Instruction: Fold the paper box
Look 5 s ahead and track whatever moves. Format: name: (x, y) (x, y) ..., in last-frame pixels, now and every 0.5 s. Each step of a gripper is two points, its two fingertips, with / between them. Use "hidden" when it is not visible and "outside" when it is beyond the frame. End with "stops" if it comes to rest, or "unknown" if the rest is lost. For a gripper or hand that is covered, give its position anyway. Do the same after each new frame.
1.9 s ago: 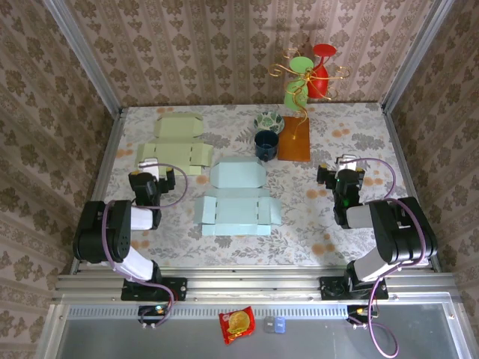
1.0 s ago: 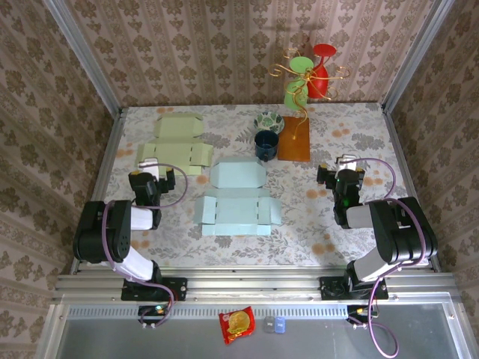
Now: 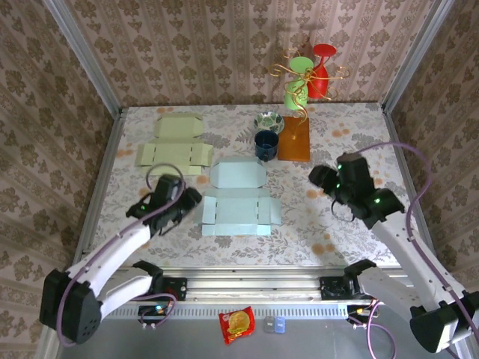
light blue paper box: (238, 199) (238, 199) (238, 196) (239, 193) (239, 191) (239, 191) (239, 187) (245, 174) (282, 187) (288, 192) (278, 192)
robot's left gripper: (187, 206)/(197, 196) (198, 227)/(202, 213) (202, 222)/(204, 214) (203, 213)/(203, 213) (207, 206)/(207, 205) (206, 205)/(206, 205) (207, 205)/(207, 205) (194, 207)/(197, 185) (179, 190)/(187, 172) (214, 166)/(225, 156) (239, 162)/(250, 153)
robot's right gripper: (315, 173)/(329, 182) (289, 197)/(300, 208) (285, 198)/(296, 210) (279, 204)/(288, 216) (257, 210)/(263, 225) (241, 205)/(246, 217) (243, 205)/(244, 208) (244, 181)/(245, 181) (279, 155)/(279, 156) (282, 162)/(282, 163) (275, 161)/(275, 162)

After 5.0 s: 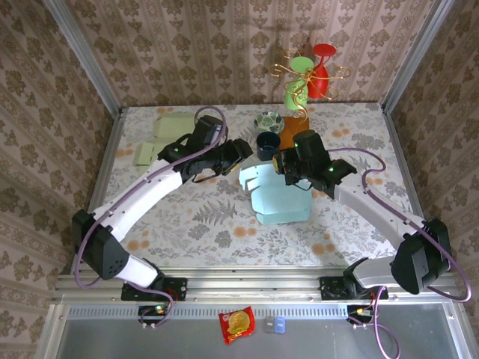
light blue paper box: (278, 192) (274, 194) (271, 195) (269, 195) (267, 194) (272, 197) (273, 197) (272, 199) (270, 201) (268, 202) (264, 195)
robot's left gripper: (239, 162)/(250, 153) (247, 167)/(257, 158) (231, 169)/(243, 160) (199, 189)/(207, 184) (214, 179)/(223, 177) (228, 182)/(236, 184) (239, 187)/(247, 191) (243, 190)/(250, 194) (244, 188)/(251, 192) (244, 187)/(248, 188) (241, 184)/(243, 184)
robot's right gripper: (275, 161)/(275, 162) (272, 159)/(272, 160) (267, 166)/(267, 167) (261, 171)/(262, 171) (260, 168)/(260, 168) (263, 167)/(263, 167) (262, 167)/(262, 168) (263, 169)/(263, 169) (262, 171)/(262, 171) (262, 171)/(262, 172) (261, 168)/(264, 179)

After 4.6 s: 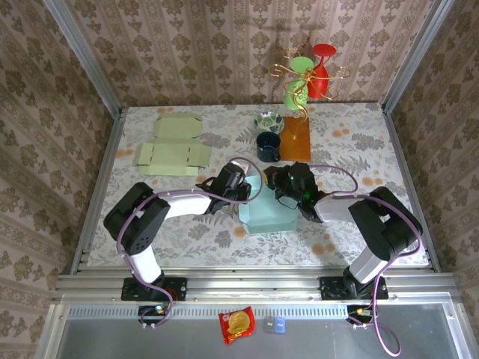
light blue paper box: (268, 203) (263, 192) (258, 182) (253, 172) (252, 172) (253, 171) (251, 171) (250, 173) (251, 174) (253, 180) (255, 186)
robot's left gripper: (244, 187)/(247, 187) (239, 183)/(240, 183) (231, 166)/(232, 166) (237, 171)/(238, 170) (236, 170)/(237, 170) (237, 171)/(238, 170) (237, 169)/(238, 169) (235, 172)/(236, 171) (234, 171)/(235, 171) (237, 174)/(238, 173) (237, 174)/(238, 174)
robot's right gripper: (262, 171)/(262, 172) (267, 157)/(270, 172) (303, 135)/(308, 142) (284, 150)/(289, 154) (278, 151)/(283, 154) (288, 145)/(294, 149) (272, 147)/(278, 149) (262, 155)/(272, 154) (268, 156)/(274, 154) (280, 157)/(281, 156) (281, 160)/(282, 160)

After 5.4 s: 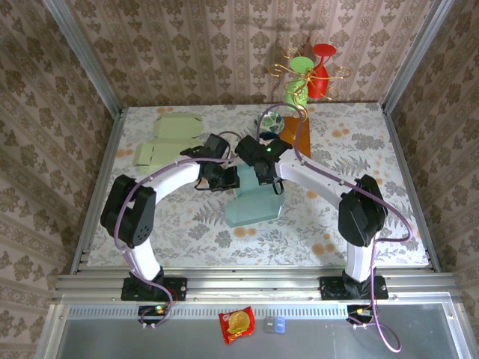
light blue paper box: (255, 194) (251, 200) (251, 200) (251, 200) (255, 199) (273, 199) (283, 199) (284, 196) (282, 192) stops
robot's left gripper: (235, 186)/(237, 186) (235, 193)/(237, 192) (234, 194)/(235, 193) (226, 194)/(236, 193) (227, 191)/(238, 189) (224, 181)/(235, 177) (217, 183)/(226, 179) (227, 190)/(235, 187) (239, 194)/(247, 192) (242, 196)/(250, 193) (244, 193)/(252, 190)
robot's right gripper: (278, 173)/(279, 173) (277, 181)/(278, 181) (276, 183)/(277, 183) (277, 184)/(278, 183) (281, 185)/(282, 185) (297, 197)/(298, 197) (305, 207)/(306, 208) (297, 217)/(297, 217) (288, 214)/(288, 217) (287, 205)/(289, 214) (284, 154)/(295, 164)

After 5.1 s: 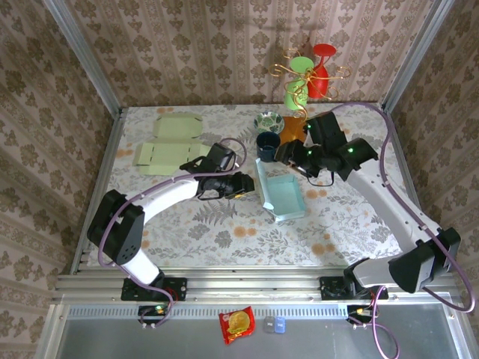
light blue paper box: (280, 194) (280, 194) (280, 194) (284, 200) (281, 198) (277, 194) (277, 195) (276, 193) (260, 189) (251, 187) (251, 187)
robot's left gripper: (246, 192)/(253, 189) (250, 190)/(257, 188) (250, 190)/(257, 187) (241, 188)/(250, 185) (240, 183)/(249, 181) (243, 189)/(254, 191) (247, 184)/(252, 186) (251, 186)/(251, 186) (227, 179)/(227, 179) (223, 182)/(223, 182) (223, 180)/(223, 181)
robot's right gripper: (278, 158)/(290, 165) (255, 178)/(266, 181) (257, 179)/(261, 180) (268, 179)/(268, 179) (285, 169)/(286, 169) (284, 167)/(284, 167) (283, 167)/(283, 168) (289, 155)/(293, 168) (297, 163)/(311, 166) (279, 181)/(294, 175) (272, 168)/(283, 162)

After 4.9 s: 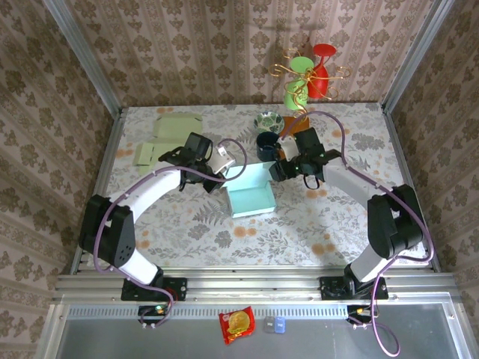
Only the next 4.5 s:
light blue paper box: (251, 188) (250, 185) (249, 183) (249, 181) (249, 180) (250, 175) (250, 177) (252, 181) (253, 185) (254, 185)
robot's left gripper: (223, 181)/(223, 181) (223, 179)/(224, 180) (222, 175)/(223, 176) (225, 169)/(226, 170) (228, 172)/(230, 173) (231, 167)/(233, 167) (233, 171)/(235, 172) (234, 175)/(235, 176) stops
robot's right gripper: (273, 171)/(286, 164) (270, 168)/(276, 165) (271, 167)/(271, 167) (271, 166)/(271, 166) (271, 169)/(271, 169) (271, 163)/(272, 163) (272, 167)/(272, 167) (271, 174)/(275, 174) (257, 175)/(275, 180) (270, 162)/(278, 177)

